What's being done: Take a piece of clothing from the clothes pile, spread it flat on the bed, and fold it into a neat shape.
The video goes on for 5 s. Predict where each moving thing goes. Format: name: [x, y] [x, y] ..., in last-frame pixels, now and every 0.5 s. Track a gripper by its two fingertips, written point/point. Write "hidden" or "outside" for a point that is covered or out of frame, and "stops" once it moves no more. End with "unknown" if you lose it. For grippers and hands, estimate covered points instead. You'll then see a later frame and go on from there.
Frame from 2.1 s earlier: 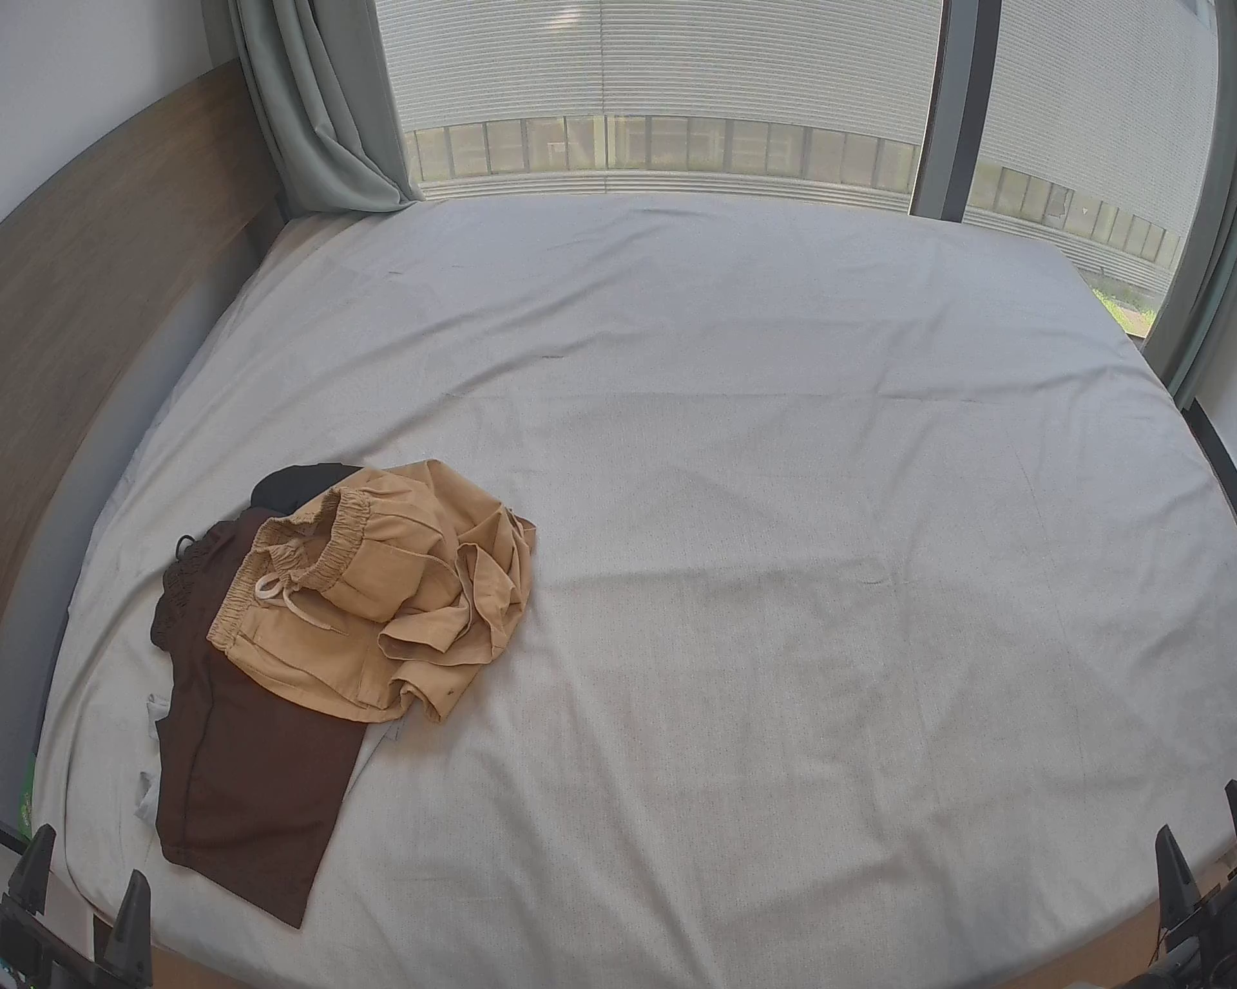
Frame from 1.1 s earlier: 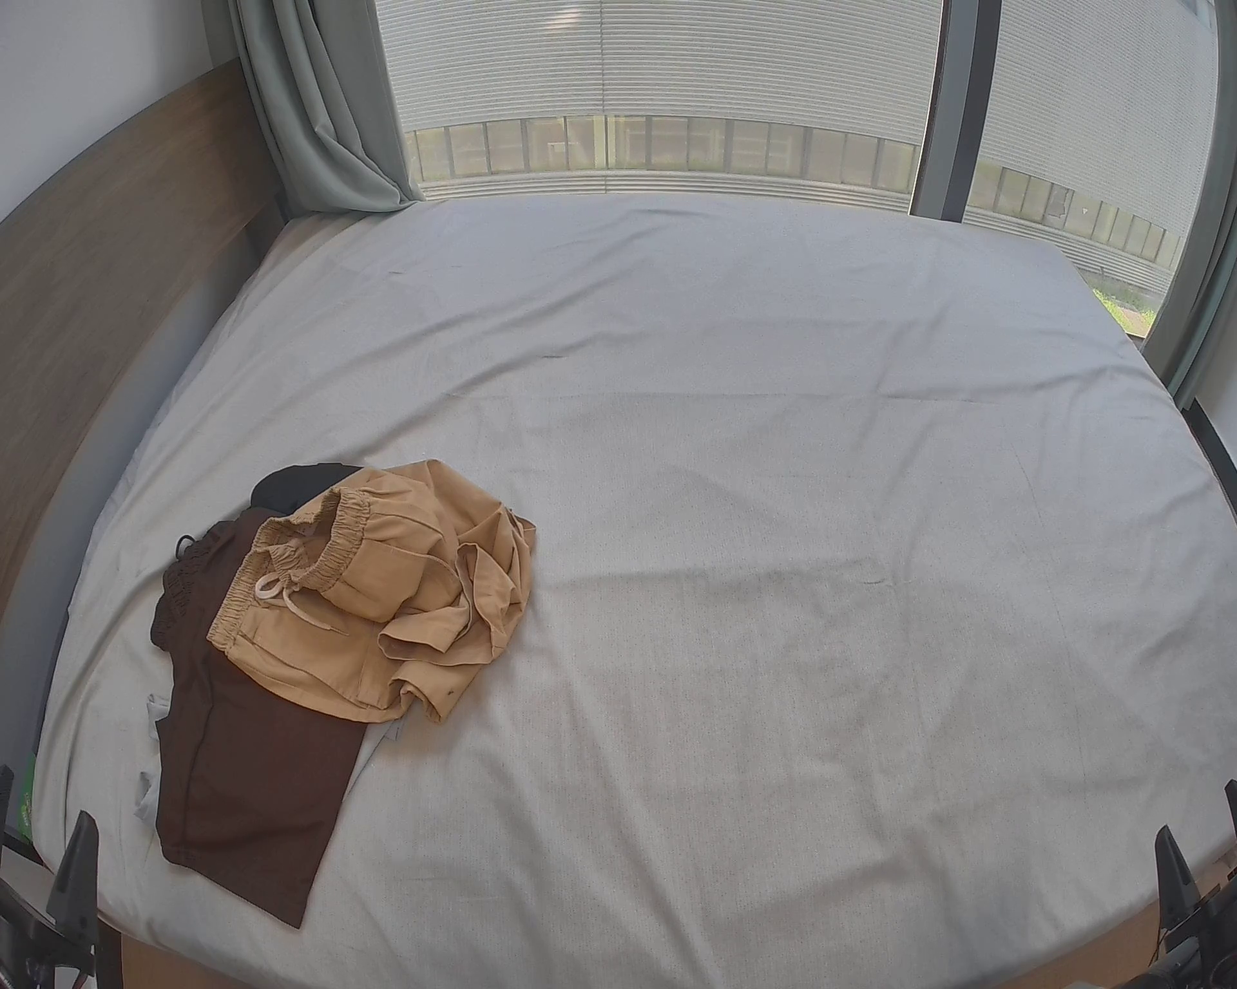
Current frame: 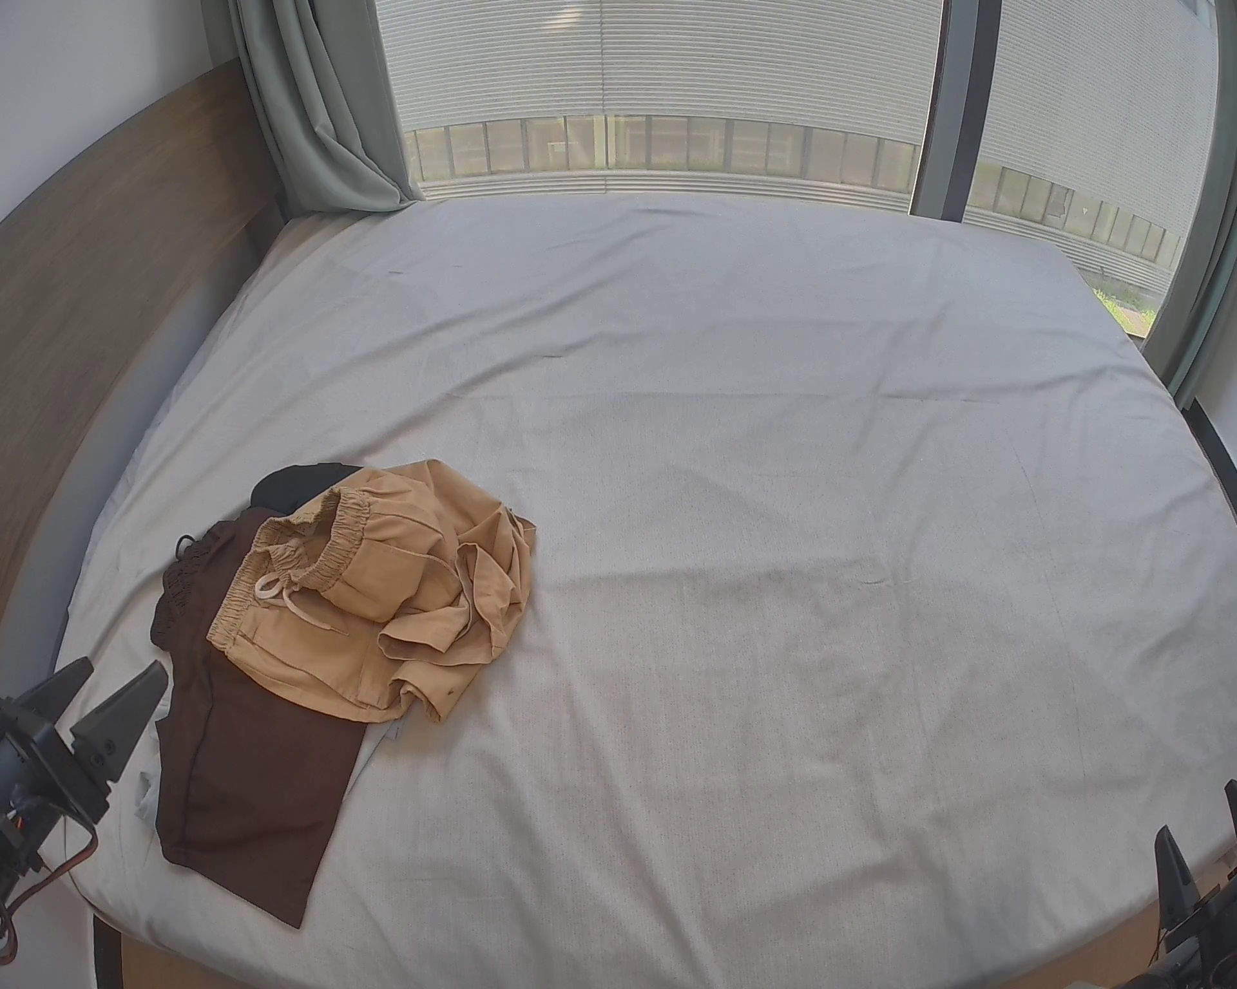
robot's left gripper: [92, 664]/[161, 672] [156, 613]/[223, 617] [197, 577]/[261, 575] [240, 517]/[302, 505] [280, 503]/[341, 495] [307, 517]/[366, 512] [327, 526]/[384, 522] [360, 532]/[417, 533] [385, 540]/[390, 540] [371, 547]/[375, 547] [357, 539]/[360, 538]

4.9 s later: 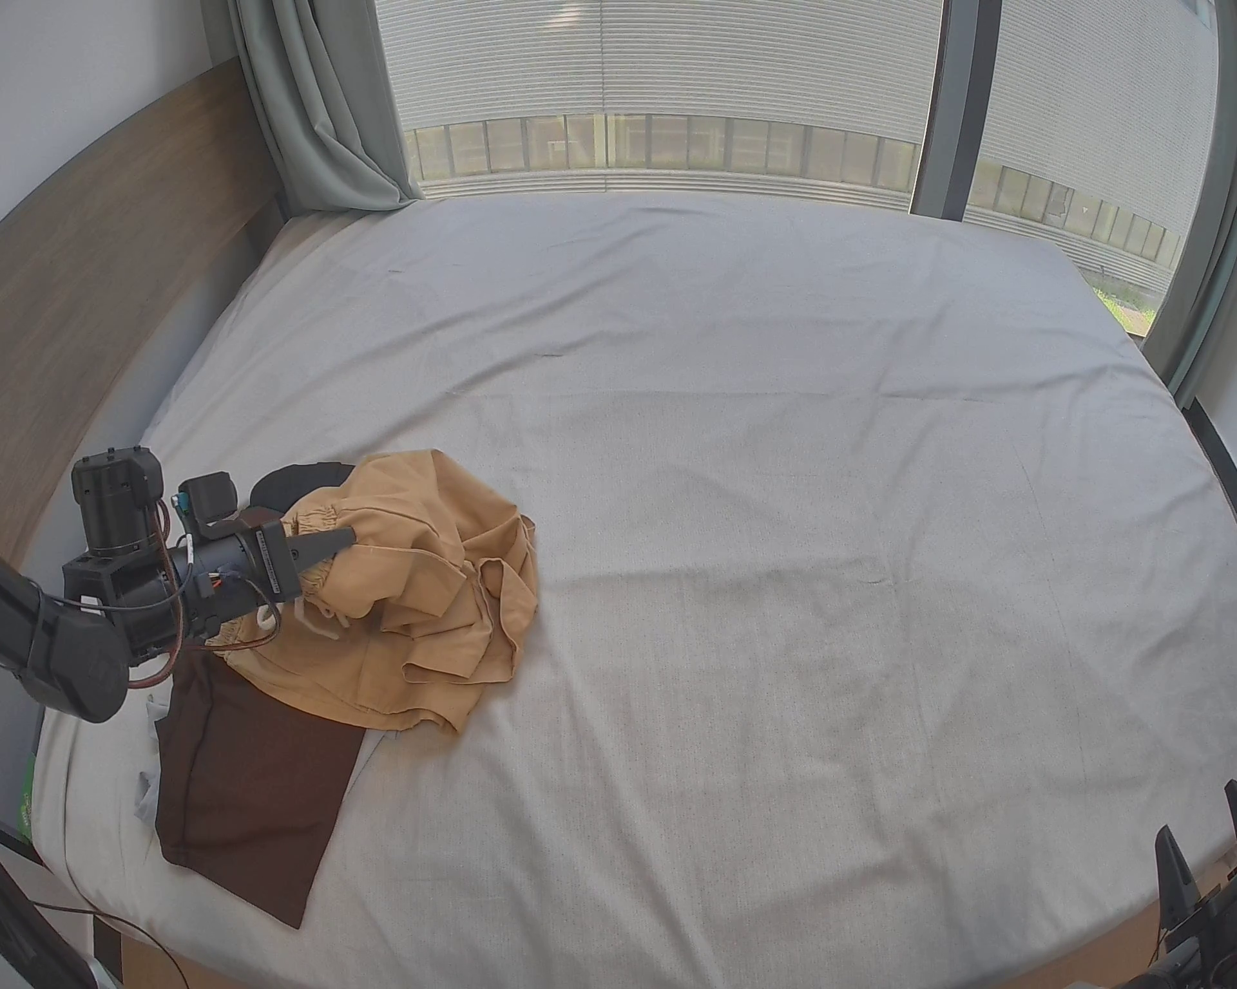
tan drawstring shorts: [387, 595] [398, 597] [412, 595] [431, 589] [506, 570] [586, 562] [677, 605] [764, 654] [860, 625] [901, 572] [698, 653]
robot's left gripper: [351, 539]/[355, 538] [380, 516]/[384, 515] [408, 495]/[413, 494] [422, 451]/[426, 447] [474, 357]/[478, 351] [580, 330]/[585, 322] [762, 361]/[769, 355] [923, 424]/[931, 420] [1047, 211]/[1053, 202] [1006, 178]/[1012, 168] [716, 471]/[720, 467]

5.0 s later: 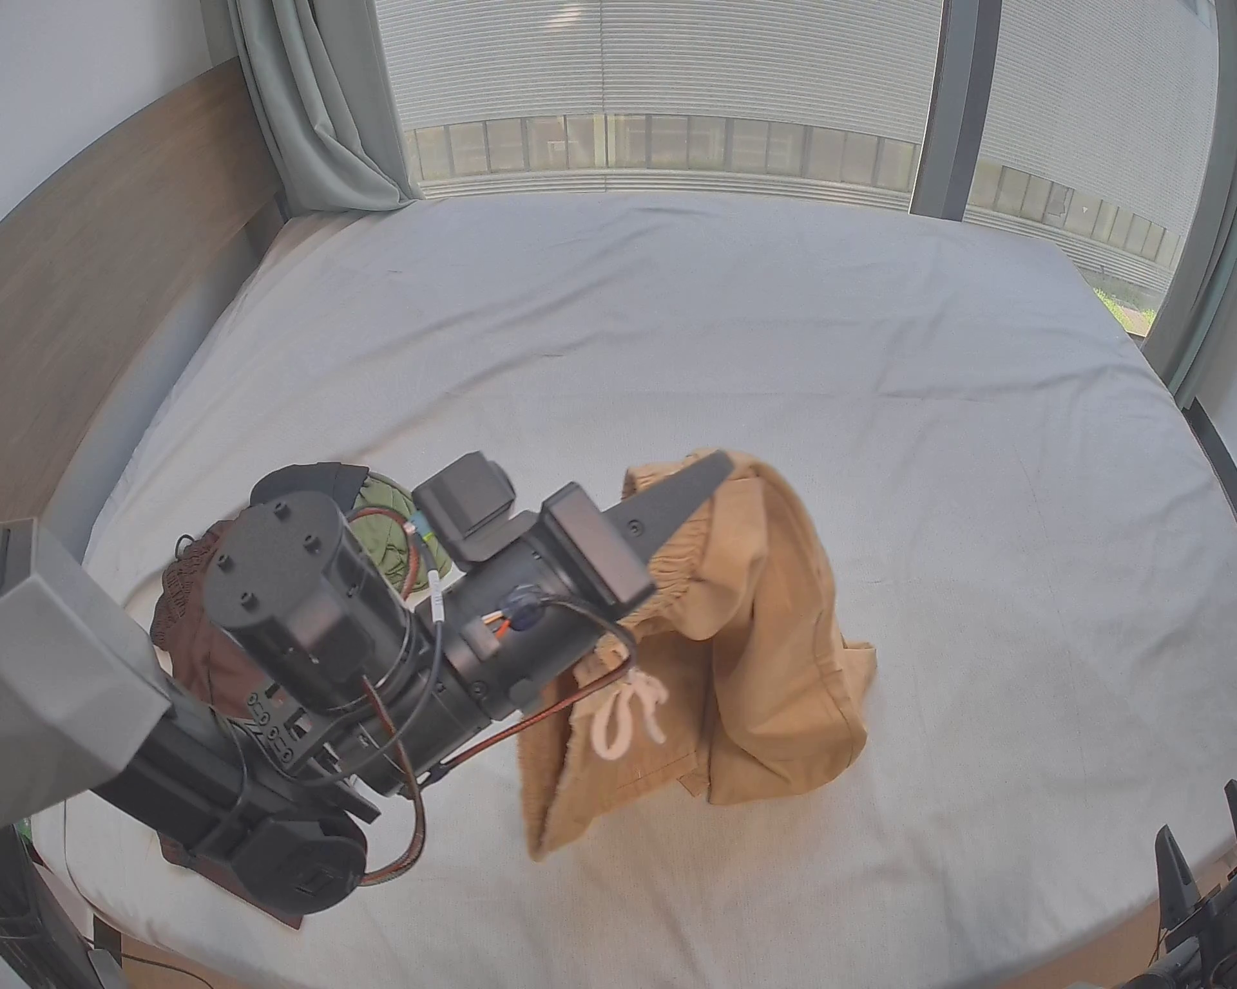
tan drawstring shorts: [698, 653] [646, 674] [621, 664] [612, 663] [607, 664] [603, 665] stops
robot's left gripper: [716, 471]/[720, 467] [564, 495]/[567, 492] [468, 493]/[470, 490] [427, 493]/[429, 489] [413, 501]/[416, 497] [413, 502]/[415, 498] [413, 502]/[416, 498] [404, 521]/[407, 519] [401, 527]/[404, 525] [409, 537]/[412, 535] [406, 537]/[409, 535]
robot's right gripper: [1165, 827]/[1229, 783] [1165, 827]/[1230, 783] [1165, 828]/[1229, 783] [1164, 829]/[1229, 783] [1162, 830]/[1228, 783] [1172, 823]/outside [1196, 775]/outside [1129, 764]/[1182, 702] [1052, 770]/[1098, 704] [974, 768]/[1010, 699] [903, 718]/[945, 677]

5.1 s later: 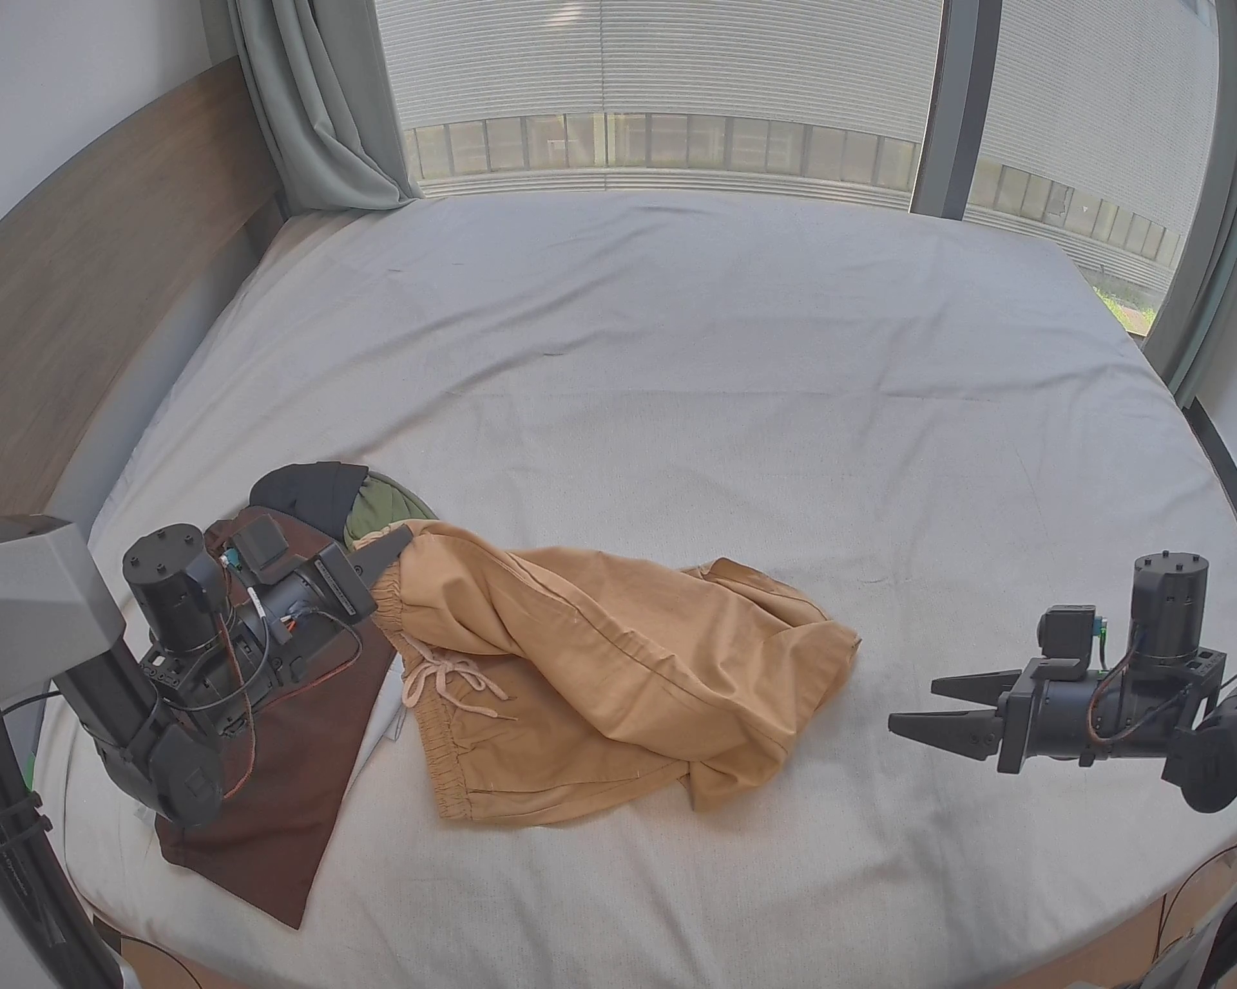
robot's right gripper: [891, 717]/[934, 683] [835, 706]/[878, 688] [801, 736]/[845, 722] [770, 736]/[812, 725] [744, 758]/[787, 746] [735, 765]/[778, 751] [763, 752]/[793, 728] [738, 750]/[769, 722] [751, 722]/[756, 718] [813, 624]/[814, 623] [792, 638]/[797, 636]

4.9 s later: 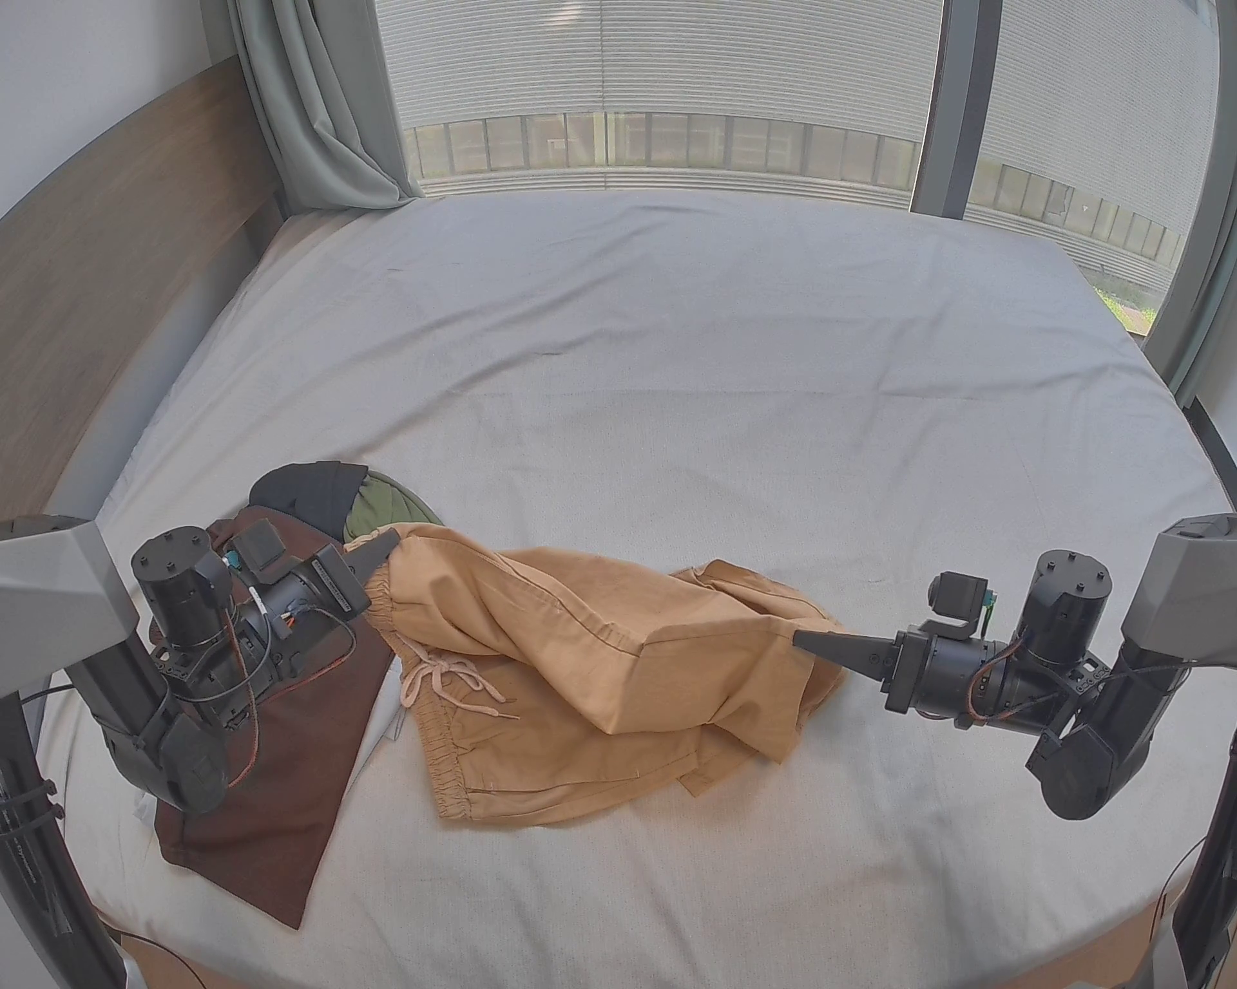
tan drawstring shorts: [599, 670] [599, 670] [599, 670] [599, 670] [599, 670] [597, 665] [599, 653] [601, 647] [601, 643] [605, 632] [613, 618]
robot's left gripper: [394, 541]/[397, 539] [393, 540]/[396, 538] [392, 538]/[395, 536] [396, 538]/[400, 536] [397, 537]/[400, 536] [397, 519]/[400, 517] [394, 497]/[397, 495] [396, 488]/[399, 487] [390, 488]/[393, 488] [385, 474]/[388, 474] [382, 458]/[386, 458]
robot's right gripper: [797, 634]/[798, 634] [762, 657]/[790, 646] [720, 675]/[754, 662] [701, 680]/[739, 666] [720, 677]/[722, 677] [745, 638]/[747, 637] [776, 590]/[778, 589] [796, 560]/[798, 559] [813, 535]/[814, 534] [840, 501]/[842, 500] [863, 472]/[865, 472]

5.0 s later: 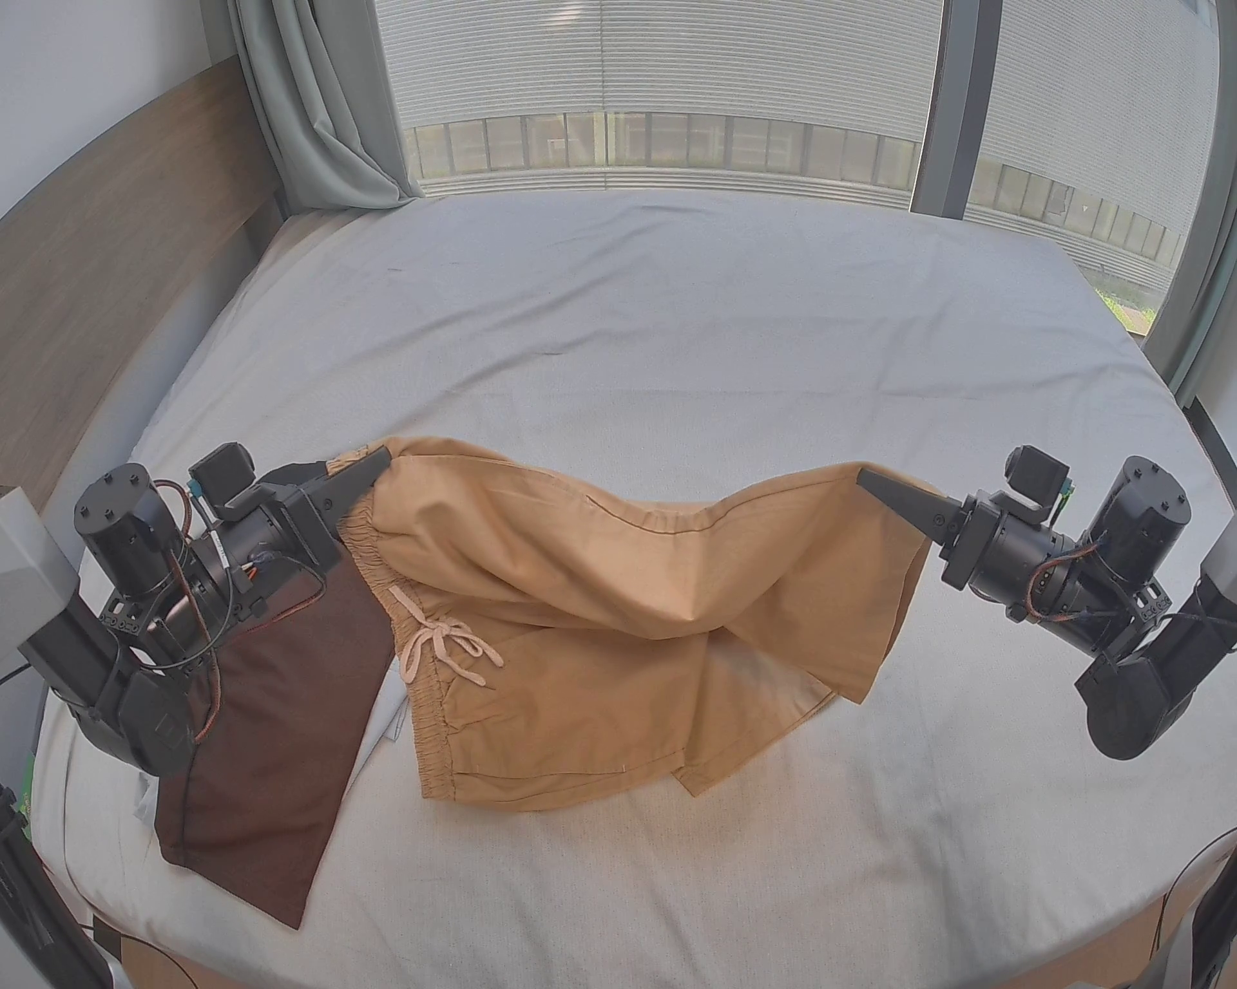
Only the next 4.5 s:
tan drawstring shorts: [613, 618] [617, 606] [619, 591] [621, 585] [622, 585] [622, 584] [620, 582] [619, 580] stops
robot's left gripper: [382, 458]/[386, 458] [376, 445]/[379, 445] [357, 447]/[361, 447] [351, 457]/[354, 457] [349, 459]/[353, 459] [351, 463]/[354, 463] [351, 466]/[355, 466] [351, 447]/[355, 447] [361, 436]/[364, 435] [379, 437]/[382, 436]
robot's right gripper: [863, 472]/[865, 472] [883, 453]/[884, 453] [896, 444]/[897, 444] [906, 438]/[908, 438] [911, 435]/[913, 435] [911, 436]/[912, 436] [907, 437]/[909, 436] [890, 426]/[891, 426] [878, 397]/[880, 398] [862, 387]/[864, 388]

